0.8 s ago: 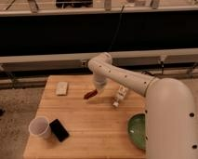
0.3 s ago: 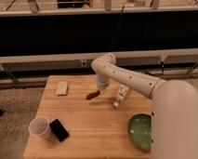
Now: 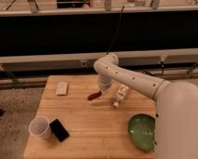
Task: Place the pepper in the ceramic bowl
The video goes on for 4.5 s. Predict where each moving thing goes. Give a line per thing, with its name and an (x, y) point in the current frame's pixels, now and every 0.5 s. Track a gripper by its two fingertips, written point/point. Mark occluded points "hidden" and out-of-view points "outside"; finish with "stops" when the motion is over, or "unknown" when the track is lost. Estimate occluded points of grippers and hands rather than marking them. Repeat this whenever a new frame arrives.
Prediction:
red chili pepper: (95, 96) (101, 97) (107, 100) (115, 102) (126, 106) (133, 110) (135, 112) (136, 113) stops
robot's right gripper: (102, 96)/(102, 95) (109, 98)/(108, 97) (113, 100)/(112, 99) (123, 103)/(122, 102) (134, 107)/(133, 106) (142, 112)/(141, 111) (142, 115)/(141, 113) (145, 119)/(141, 111) (147, 123)/(140, 109) (150, 126)/(140, 107)

